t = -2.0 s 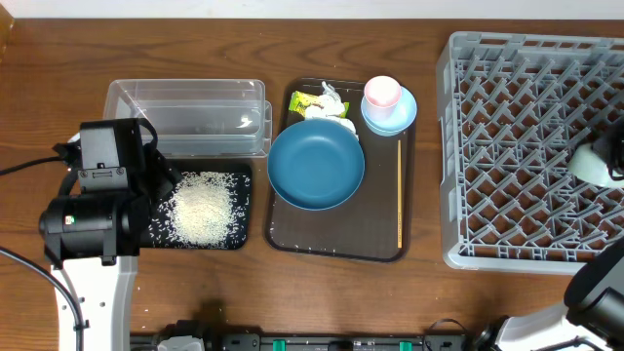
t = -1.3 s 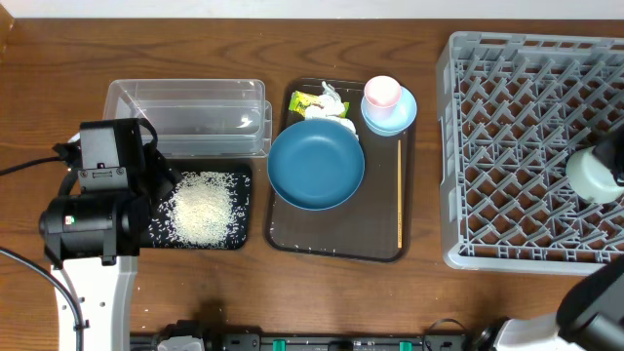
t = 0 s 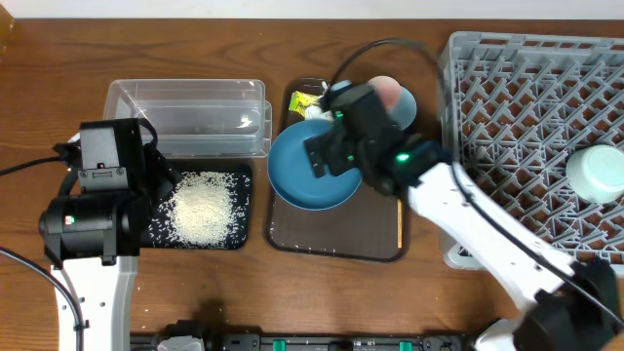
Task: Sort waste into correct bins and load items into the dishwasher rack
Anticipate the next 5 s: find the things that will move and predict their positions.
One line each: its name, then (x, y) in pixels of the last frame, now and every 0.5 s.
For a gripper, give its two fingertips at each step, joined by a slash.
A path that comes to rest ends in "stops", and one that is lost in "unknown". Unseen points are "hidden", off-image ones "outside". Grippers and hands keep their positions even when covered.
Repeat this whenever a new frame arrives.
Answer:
dark blue plate: (316, 164) (316, 164) (317, 165) (318, 166) (402, 132) (487, 97) (542, 71) (520, 62) (539, 69) (549, 84) (553, 104)
robot's right gripper: (304, 150)/(345, 130) (273, 213)/(295, 187) (288, 213)/(300, 199) (293, 207)/(295, 205) (285, 205)/(285, 205) (412, 98)/(412, 98) (531, 69)/(531, 69) (519, 63)/(519, 63) (555, 68)/(555, 68) (586, 72)/(586, 73) (619, 71)/(621, 76)

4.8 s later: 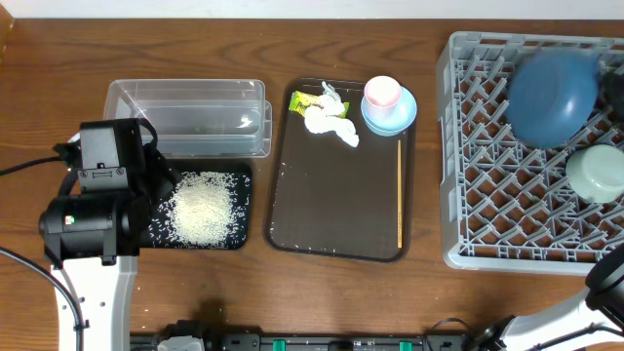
dark blue plate: (553, 98) (553, 112) stops
pink cup: (382, 98) (382, 98) (382, 98) (382, 98) (382, 98) (382, 98) (382, 98) (383, 99) (383, 100) hidden (514, 119)
robot's right gripper: (610, 73)/(611, 77) outside (553, 61)/(588, 78) (411, 41)/(441, 27) (384, 61)/(422, 54) (346, 91)/(389, 77) (355, 92)/(380, 83) (364, 99)/(375, 95) (371, 98)/(371, 98) (439, 63)/(439, 63) (510, 103)/(510, 103)

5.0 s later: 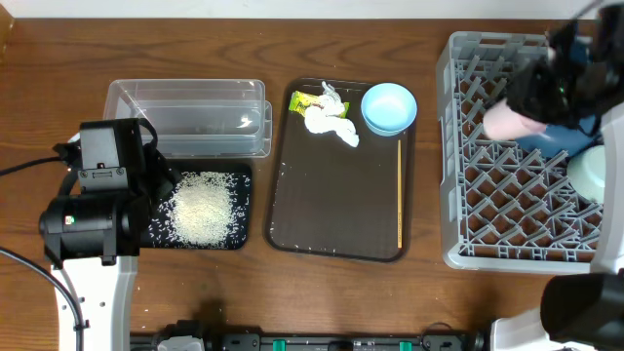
pink cup: (514, 119) (541, 152) (534, 148) (524, 152) (520, 157) (526, 165) (531, 172) (533, 177) (533, 180) (533, 182) hidden
robot's right gripper: (510, 103)/(510, 103) (557, 143)/(557, 143) (550, 146)/(550, 146) (538, 153)/(538, 153) (536, 156)/(536, 156) (546, 164)/(546, 164) (552, 179)/(553, 185) (576, 163)/(581, 172) (535, 153)/(535, 153) (540, 170)/(540, 170) (558, 187)/(558, 187)

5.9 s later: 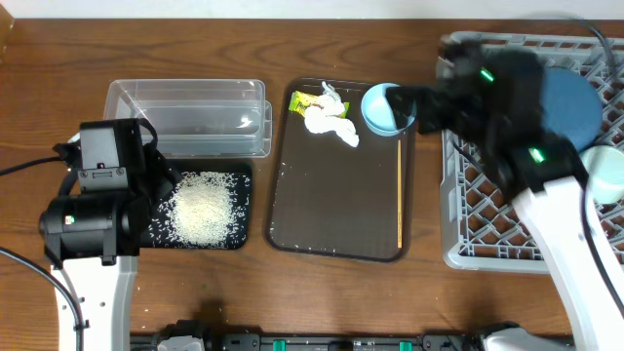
light blue bowl: (389, 109) (389, 109) (389, 111) (389, 114) (389, 117) (491, 54) (589, 60) (615, 75) (619, 88) (622, 101) hidden
robot's right gripper: (383, 87)/(431, 80) (350, 88)/(393, 73) (348, 118)/(369, 109) (358, 124)/(369, 120) (367, 125)/(367, 125) (448, 40)/(448, 40) (605, 47)/(605, 47) outside outside outside outside

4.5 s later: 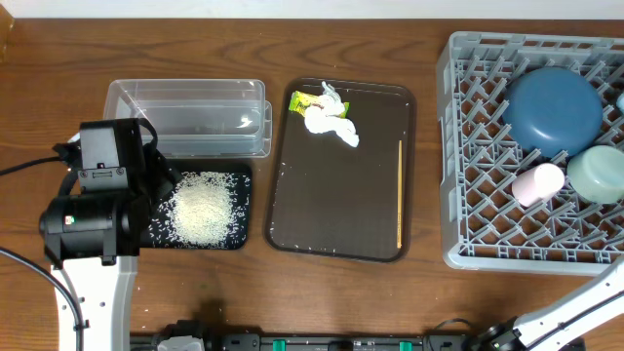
light blue bowl: (622, 101) hidden hidden hidden hidden hidden hidden hidden hidden (622, 115) (622, 115)

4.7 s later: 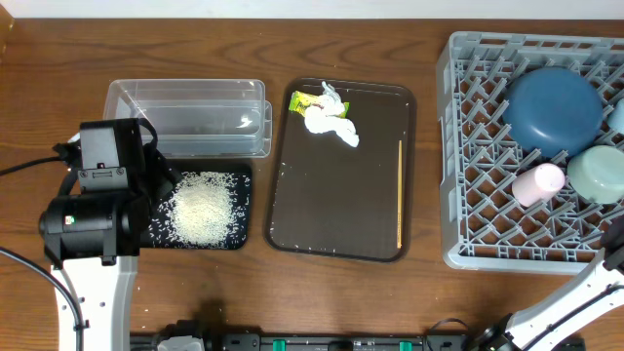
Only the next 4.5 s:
robot's right gripper: outside outside outside outside outside outside (392, 45)/(425, 38) (349, 127)/(393, 120) (359, 158)/(394, 152) (396, 154)/(431, 152)

